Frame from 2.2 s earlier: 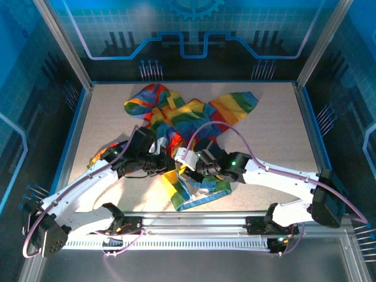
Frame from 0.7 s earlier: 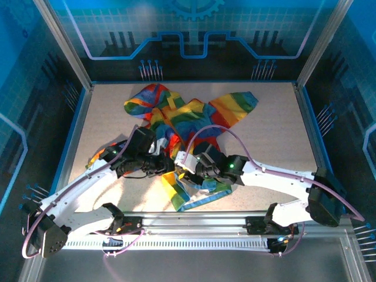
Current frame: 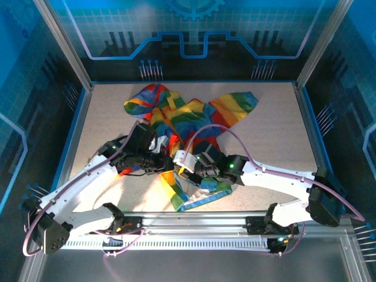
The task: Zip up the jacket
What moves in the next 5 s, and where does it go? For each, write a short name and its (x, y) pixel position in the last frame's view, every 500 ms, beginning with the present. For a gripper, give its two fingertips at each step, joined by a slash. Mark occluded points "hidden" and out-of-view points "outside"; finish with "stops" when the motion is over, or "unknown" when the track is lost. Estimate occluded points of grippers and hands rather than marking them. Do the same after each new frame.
robot's left gripper: (175, 169)/(175, 169) (173, 170)/(173, 170) (175, 169)/(175, 169) (175, 169)/(179, 168) (176, 170)/(176, 170) (175, 170)/(175, 170) (175, 171)/(175, 171) (173, 173)/(173, 173) (171, 174)/(172, 174) stops
robot's right gripper: (180, 171)/(181, 171) (181, 172)/(181, 172) (182, 172)/(182, 172) (181, 172)/(181, 171) (181, 173)/(181, 172) (184, 174)/(186, 167) (179, 174)/(181, 167) (177, 172)/(177, 172) (178, 174)/(179, 167) (176, 175)/(178, 167) (174, 175)/(174, 170)

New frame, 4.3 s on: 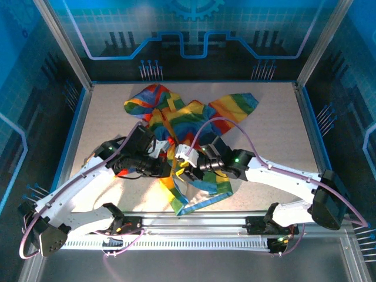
robot's left gripper: (171, 174)/(171, 174) (170, 175)/(170, 175) (170, 177)/(170, 177) (171, 174)/(171, 174) (170, 174)/(170, 174) (171, 172)/(171, 172) (172, 171)/(172, 171) (172, 171)/(172, 171) (171, 168)/(171, 168) (169, 157)/(170, 157) (169, 162)/(169, 162)
robot's right gripper: (178, 174)/(180, 165) (175, 175)/(177, 168) (174, 174)/(174, 172) (177, 169)/(177, 169) (177, 167)/(177, 166) (180, 160)/(180, 160) (180, 154)/(181, 154) (185, 144)/(185, 143) (187, 131)/(188, 131) (199, 117)/(199, 117) (192, 121)/(192, 121)

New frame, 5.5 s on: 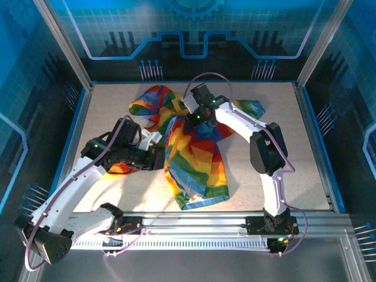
robot's left gripper: (167, 166)/(167, 166) (166, 166)/(166, 166) (164, 166)/(164, 166) (162, 169)/(162, 169) (160, 174)/(160, 174) (161, 178)/(161, 178) (167, 182)/(167, 182) (157, 177)/(165, 174) (138, 124)/(150, 120) (133, 130)/(148, 126) (124, 139)/(143, 138)
robot's right gripper: (189, 122)/(189, 121) (188, 110)/(188, 110) (193, 99)/(193, 99) (194, 91)/(195, 91) (200, 87)/(200, 87) (200, 84)/(200, 83) (204, 94)/(204, 94) (204, 92)/(213, 88) (211, 85)/(223, 80) (231, 120)/(247, 114) (248, 135)/(268, 134)

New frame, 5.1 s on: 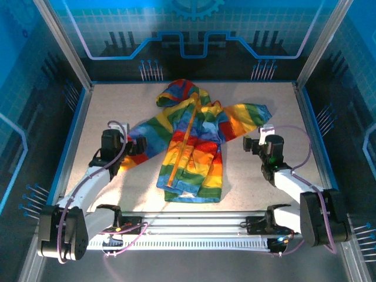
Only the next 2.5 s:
robot's left gripper: (122, 140)/(142, 139) (116, 139)/(137, 137) (119, 134)/(139, 133) (120, 131)/(140, 130) stops
robot's right gripper: (249, 136)/(270, 136) (249, 132)/(270, 132) (246, 131)/(266, 130) stops

